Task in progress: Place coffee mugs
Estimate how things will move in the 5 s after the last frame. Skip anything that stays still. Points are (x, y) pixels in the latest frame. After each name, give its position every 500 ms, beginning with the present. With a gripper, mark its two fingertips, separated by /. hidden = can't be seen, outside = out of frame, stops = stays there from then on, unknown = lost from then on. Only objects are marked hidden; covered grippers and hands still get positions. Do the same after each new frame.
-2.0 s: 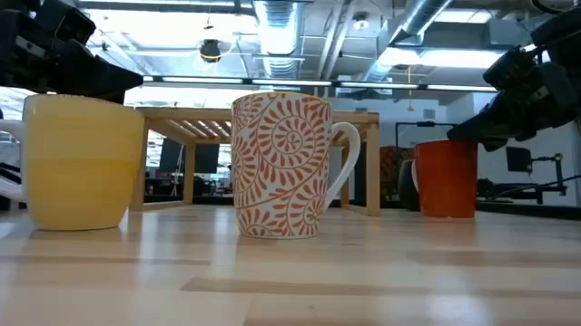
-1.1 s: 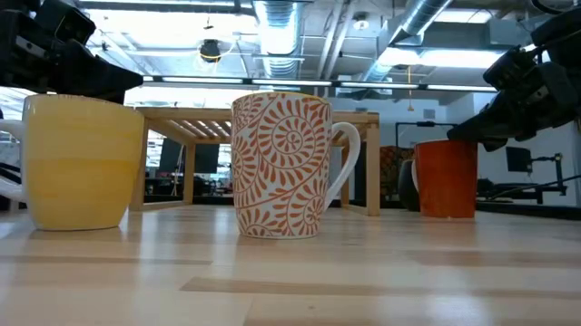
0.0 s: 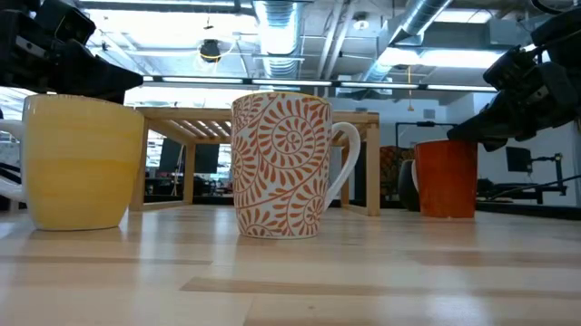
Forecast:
robot's right gripper: (450, 139)/(449, 140) (450, 139)/(449, 140) (450, 139)/(449, 140) (450, 139)/(449, 140) (450, 139)/(449, 140) (450, 138)/(449, 140) (438, 46)/(437, 49) (408, 78)/(412, 84) (433, 147)/(455, 151) (434, 170)/(457, 173) (449, 175)/(453, 176)

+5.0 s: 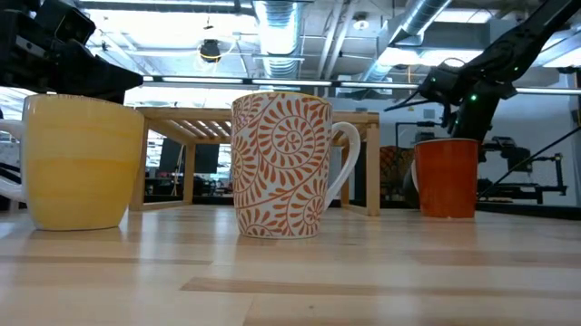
black mug: (423, 185) (405, 137) (365, 97) (337, 78) (339, 94) (338, 99) (336, 101) stops
robot's right gripper: (449, 175)/(453, 176) (420, 129)/(423, 130) (384, 81)/(386, 82) (353, 76)/(355, 76) (355, 96)/(357, 96) (353, 97)/(357, 97) (346, 93)/(352, 93) (342, 91)/(349, 91) (339, 90)/(351, 89) (340, 72)/(353, 72) (375, 51)/(387, 51)

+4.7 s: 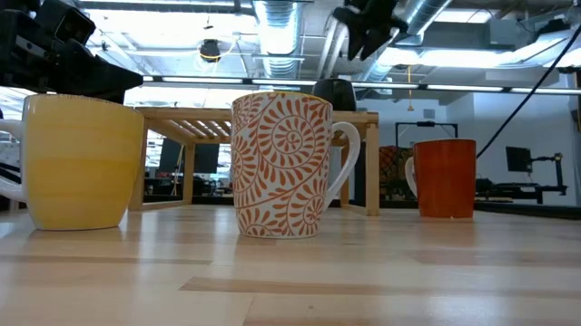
red mug with white handle: (442, 178) (442, 178) (442, 178) (442, 178) (425, 151) (396, 105) (367, 60) (347, 55) (344, 74) (346, 78) (341, 76)
robot's right gripper: (351, 58)/(363, 59) (399, 59)/(410, 61) (452, 128)/(466, 127) (456, 156)/(471, 152) (460, 162)/(464, 160) (441, 86)/(443, 86) (387, 39)/(389, 41) (354, 55)/(356, 56) (358, 67)/(360, 68) (356, 69)/(359, 69) (353, 68)/(355, 68)

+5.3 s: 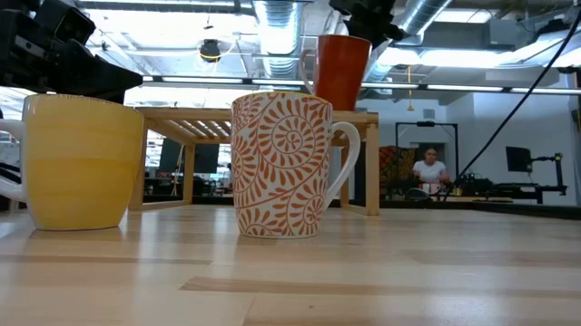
robot's right gripper: (349, 66)/(352, 67) (349, 66)/(351, 67) (349, 66)/(351, 67) (348, 66)/(352, 68) (344, 65)/(350, 68) (342, 67)/(353, 71) (348, 43)/(358, 50) (393, 52)/(403, 55) (381, 41)/(388, 51) (364, 59)/(367, 68) (375, 60)/(376, 68)

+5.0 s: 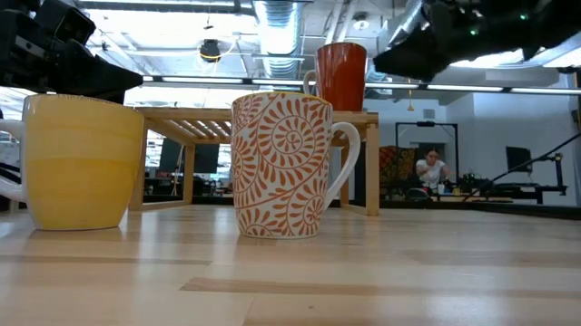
yellow mug with white handle: (74, 162) (74, 162) (74, 162) (74, 162) (103, 107) (148, 58) (234, 87) (279, 91) (278, 93) (281, 97) (285, 101)
robot's left gripper: (140, 80)/(140, 80) (146, 72)/(144, 71) (137, 94)/(122, 77) (115, 129)/(92, 113) (103, 165)/(92, 160) (187, 39)/(187, 38) (248, 74)/(248, 74) (275, 89)/(275, 89) (276, 96)/(276, 96) (277, 100)/(278, 100) (280, 98)/(282, 98)
robot's right gripper: (375, 60)/(376, 68) (404, 22)/(399, 35) (399, 32)/(394, 45) (399, 33)/(394, 45) (399, 32)/(394, 45) (399, 32)/(394, 45) (399, 38)/(394, 50) (399, 41)/(395, 53) (399, 41)/(395, 53) (397, 47)/(394, 58) (397, 47)/(394, 58)

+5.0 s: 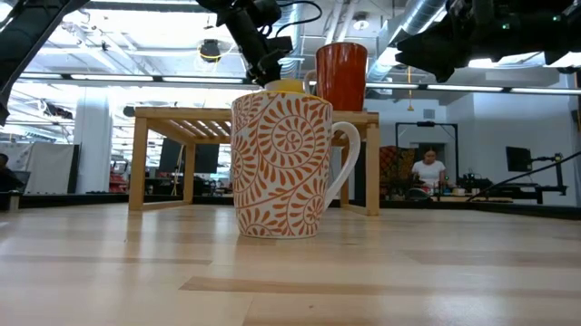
robot's left gripper: (280, 98)/(282, 98) (277, 98)/(281, 98) (284, 94)/(288, 95) (286, 74)/(290, 74) (283, 31)/(285, 24) (268, 2)/outside (219, 15)/(214, 3) (194, 31)/(183, 19) (169, 4)/outside (12, 45)/outside outside

